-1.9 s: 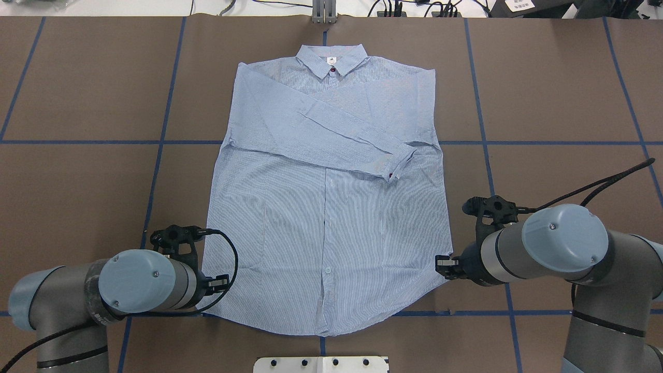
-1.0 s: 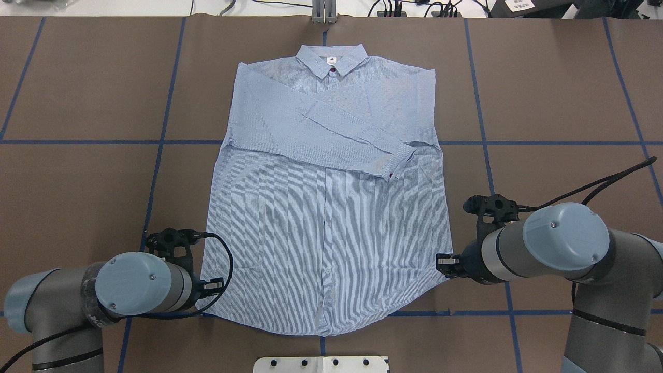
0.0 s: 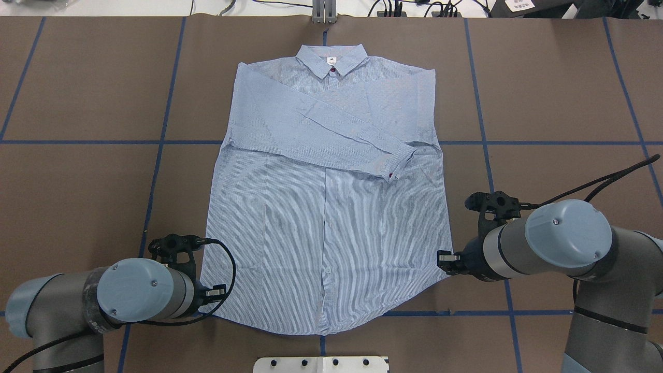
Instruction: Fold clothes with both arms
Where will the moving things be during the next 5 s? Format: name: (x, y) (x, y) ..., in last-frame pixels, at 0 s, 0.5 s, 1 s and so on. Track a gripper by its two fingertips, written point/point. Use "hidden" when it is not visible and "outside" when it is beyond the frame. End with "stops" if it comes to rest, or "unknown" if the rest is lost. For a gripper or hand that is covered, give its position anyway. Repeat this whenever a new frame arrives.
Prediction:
light blue striped shirt: (329, 193) (329, 193) (329, 193) (329, 193) (329, 194) (323, 206) (316, 221) (312, 237) (310, 251) (308, 241) (306, 230)
robot's left gripper: (193, 300)/(214, 297) (195, 301)/(212, 298) (197, 300)/(210, 299) (201, 300)/(208, 299) (205, 300)/(206, 300) (193, 313)/(194, 313) (181, 330)/(182, 329) (171, 354)/(172, 354) outside outside (194, 329)/(195, 329)
robot's right gripper: (449, 269)/(449, 269) (449, 268)/(450, 269) (450, 268)/(450, 268) (450, 267)/(451, 267) (451, 266)/(451, 266) (447, 275)/(448, 276) (451, 286)/(451, 286) (459, 295)/(460, 295) (463, 322)/(463, 322) (464, 317)/(464, 317) (443, 266)/(444, 266)

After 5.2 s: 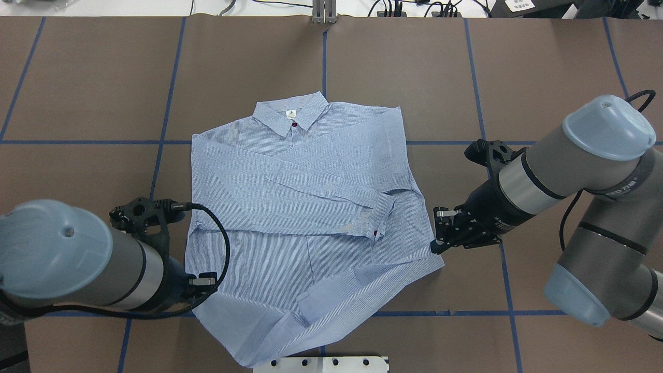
light blue striped shirt: (306, 226) (304, 207) (303, 191) (302, 183) (302, 179) (301, 174) stops
robot's left gripper: (196, 298)/(197, 298) (187, 239)/(188, 238) (183, 181)/(184, 181) (178, 155)/(179, 155) (187, 143)/(187, 143) (176, 129)/(177, 129) (170, 122)/(171, 122) (171, 122)/(173, 122) (158, 120)/(187, 120) (153, 116)/(193, 116) (153, 111)/(194, 111)
robot's right gripper: (433, 249)/(434, 249) (415, 190)/(416, 191) (410, 141)/(411, 141) (402, 117)/(402, 117) (401, 109)/(402, 109) (408, 100)/(408, 100) (404, 95)/(404, 95) (405, 95)/(405, 95) (398, 95)/(416, 103) (387, 104)/(420, 117) (388, 152)/(422, 162)

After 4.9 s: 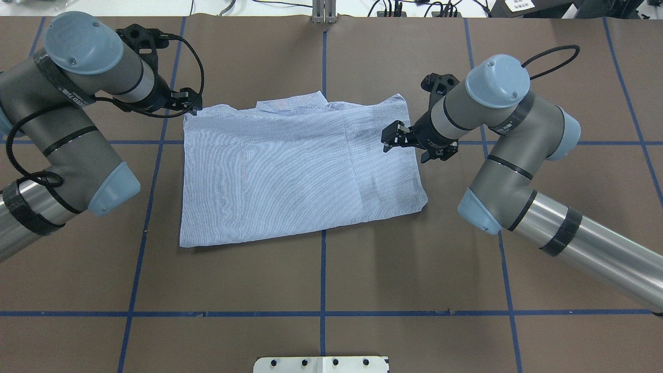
light blue striped shirt: (300, 169) (300, 169) (300, 169) (300, 169) (300, 169) (300, 169) (300, 169) (301, 169) (310, 175) (326, 187) (347, 206)
robot's left gripper: (153, 112)/(194, 112) (155, 109)/(196, 108) (154, 108)/(196, 107) (154, 106)/(195, 105) (152, 105)/(193, 104) (151, 104)/(193, 103) (153, 103)/(194, 102) stops
robot's right gripper: (387, 148)/(421, 158) (399, 166)/(433, 175) (400, 177)/(431, 185) (401, 182)/(425, 188) (409, 186)/(414, 187) (415, 192)/(417, 192) (417, 194)/(417, 194) (418, 196)/(418, 196) (433, 214)/(433, 214) (446, 242)/(446, 242) (471, 277)/(471, 277)

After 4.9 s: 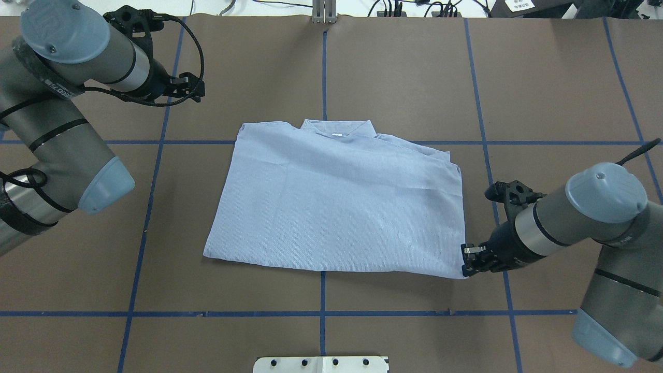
light blue striped shirt: (341, 201) (391, 243) (404, 260) stops
robot's left gripper: (155, 100)/(197, 98) (156, 100)/(198, 97) (156, 100)/(198, 97) (163, 126)/(205, 121) (215, 224)/(256, 210) (242, 292)/(280, 271) (249, 305)/(284, 283) (251, 301)/(284, 281) (255, 300)/(282, 282) (258, 298)/(280, 284) (264, 294)/(276, 287)
robot's right gripper: (465, 271)/(465, 271) (522, 330)/(522, 330) (536, 359)/(538, 360) (495, 298)/(528, 310) (473, 205)/(511, 226) (473, 175)/(509, 198) (468, 169)/(503, 192) stops

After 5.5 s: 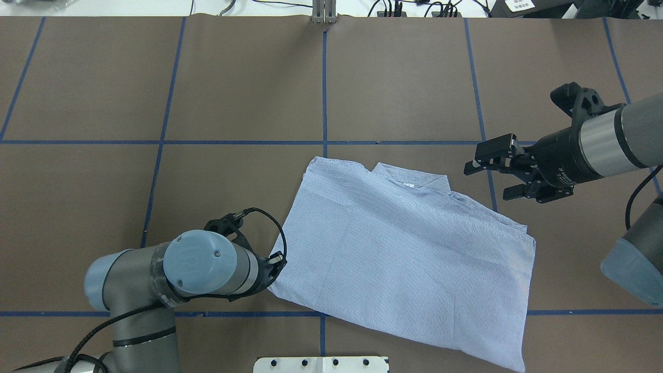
light blue striped shirt: (406, 258) (395, 242) (382, 218) (360, 188) (354, 173) (350, 169) stops
robot's left gripper: (268, 279)/(269, 278) (262, 209)/(263, 208) (284, 135)/(285, 134) (284, 79)/(284, 78) (289, 60)/(290, 60) (281, 54)/(296, 48) (250, 69)/(283, 56) (224, 79)/(257, 66) stops
robot's right gripper: (466, 171)/(502, 194) (466, 170)/(501, 193) (468, 165)/(503, 189) (469, 162)/(505, 185) (471, 159)/(506, 182) (462, 147)/(496, 169) (438, 134)/(473, 150) (423, 150)/(457, 158) (407, 160)/(438, 161) (401, 161)/(424, 158) (406, 162)/(423, 159)

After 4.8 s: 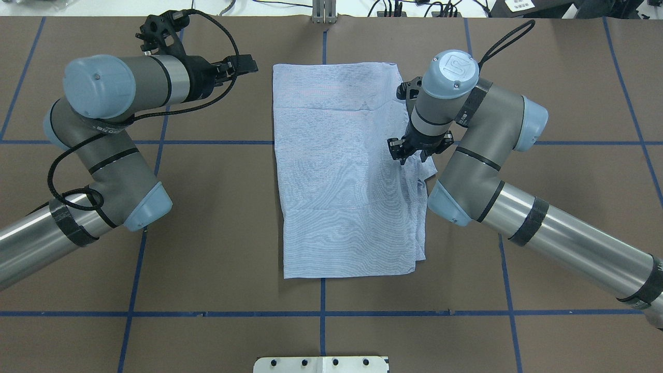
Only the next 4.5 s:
robot's left gripper: (222, 79)/(255, 67) (222, 79)/(255, 66) (222, 80)/(255, 67) (222, 80)/(255, 67) (223, 80)/(255, 67) (225, 80)/(257, 67) (231, 92)/(264, 78) (242, 154)/(276, 137) (269, 228)/(303, 212) (271, 269)/(306, 255)
robot's right gripper: (403, 162)/(422, 159) (409, 162)/(423, 159) (412, 160)/(417, 159) (413, 159)/(413, 159) (416, 160)/(417, 160) (421, 158)/(422, 158) (410, 154)/(433, 151) (415, 156)/(451, 154) (424, 158)/(463, 159) (427, 160)/(467, 164)

